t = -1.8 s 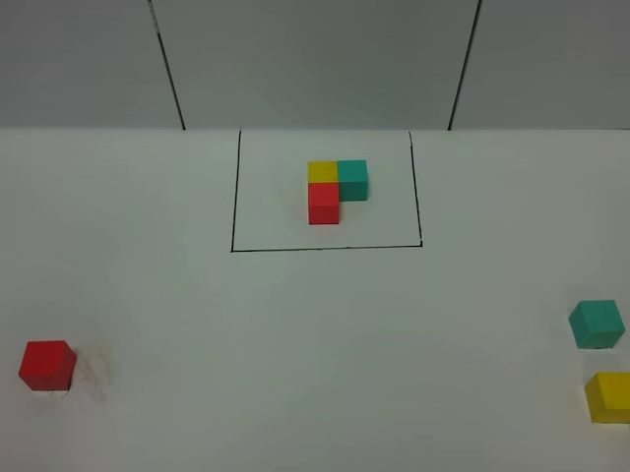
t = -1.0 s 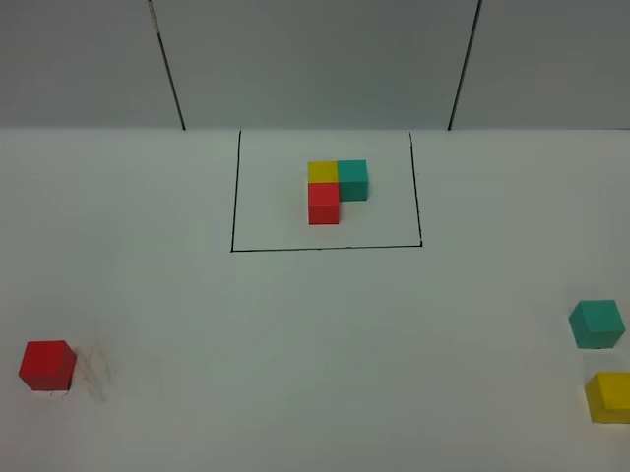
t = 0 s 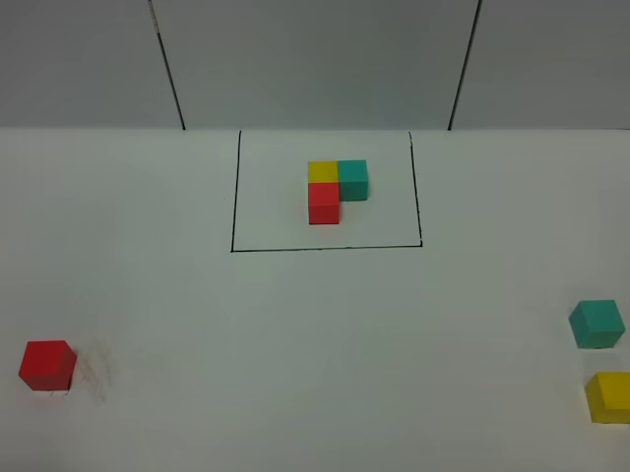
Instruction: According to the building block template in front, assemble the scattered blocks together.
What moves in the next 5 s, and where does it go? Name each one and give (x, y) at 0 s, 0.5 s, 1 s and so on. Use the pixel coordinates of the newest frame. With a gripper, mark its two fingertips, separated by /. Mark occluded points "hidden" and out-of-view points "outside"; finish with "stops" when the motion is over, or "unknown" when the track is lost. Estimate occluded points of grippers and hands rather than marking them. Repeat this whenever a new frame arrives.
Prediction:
left gripper: outside outside outside outside outside outside outside (30, 317)/(0, 324) (49, 337)/(0, 343) (60, 349)/(0, 356) (67, 356)/(4, 364)

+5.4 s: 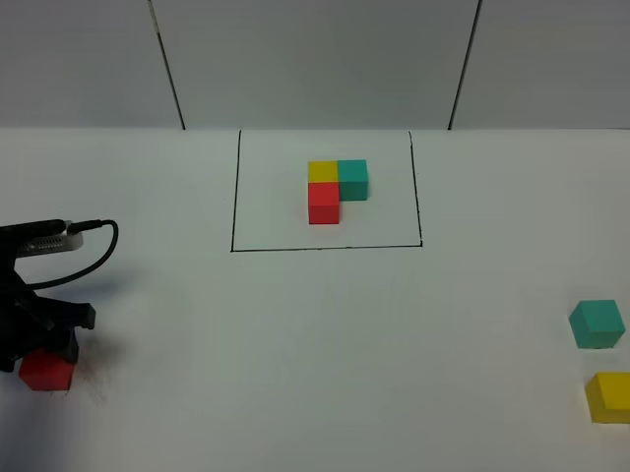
red cube: (47, 366) (47, 366) (46, 366) (43, 363) (38, 353) (33, 343) (68, 344) (160, 360) (229, 330) (259, 316) (282, 339)
left gripper: (73, 362)/(8, 371) (75, 365)/(10, 374) (72, 371)/(16, 377) (68, 371)/(18, 373) (64, 363)/(13, 361) (60, 354)/(8, 349) (91, 357)/(45, 345) (176, 377)/(144, 356) (239, 354)/(220, 325) (264, 343)/(255, 308) (282, 364)/(281, 329)

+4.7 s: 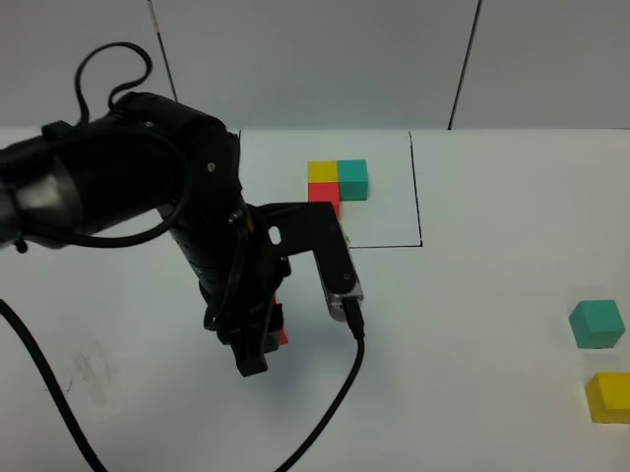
red cube: (264, 321) (287, 346) (292, 360) (297, 363) (298, 367) (299, 371) stops
left gripper: (266, 347)/(262, 312) (288, 371)/(286, 336) (293, 385)/(291, 350) (298, 388)/(295, 353) (299, 391)/(296, 356) (300, 395)/(297, 361) (301, 396)/(298, 362) (302, 397)/(298, 362) (302, 404)/(298, 355) (305, 386)/(300, 337) (331, 318)/(321, 273)

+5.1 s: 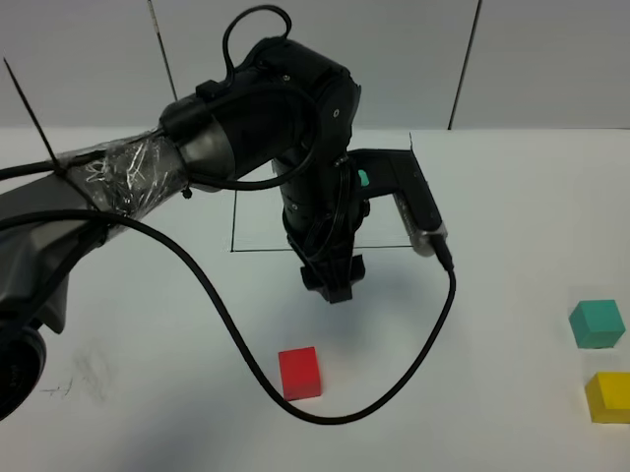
left gripper: (339, 299)/(327, 255) (327, 220)/(308, 181) (238, 130)/(213, 104) (166, 80)/(149, 52) outside outside outside outside outside outside outside

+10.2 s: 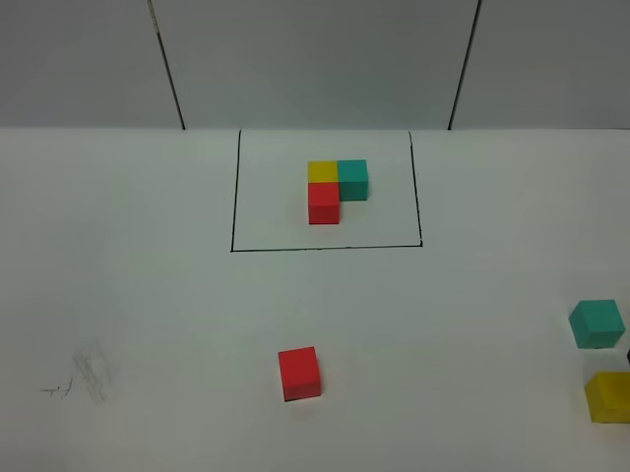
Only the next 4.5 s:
right gripper: outside (610, 372)/(628, 372) (592, 372)/(628, 372) (585, 381)/(628, 381) (579, 388)/(628, 388) (573, 396)/(628, 395) (569, 401)/(628, 400) (573, 406)/(628, 405) (584, 412)/(628, 410) (588, 414)/(628, 411)

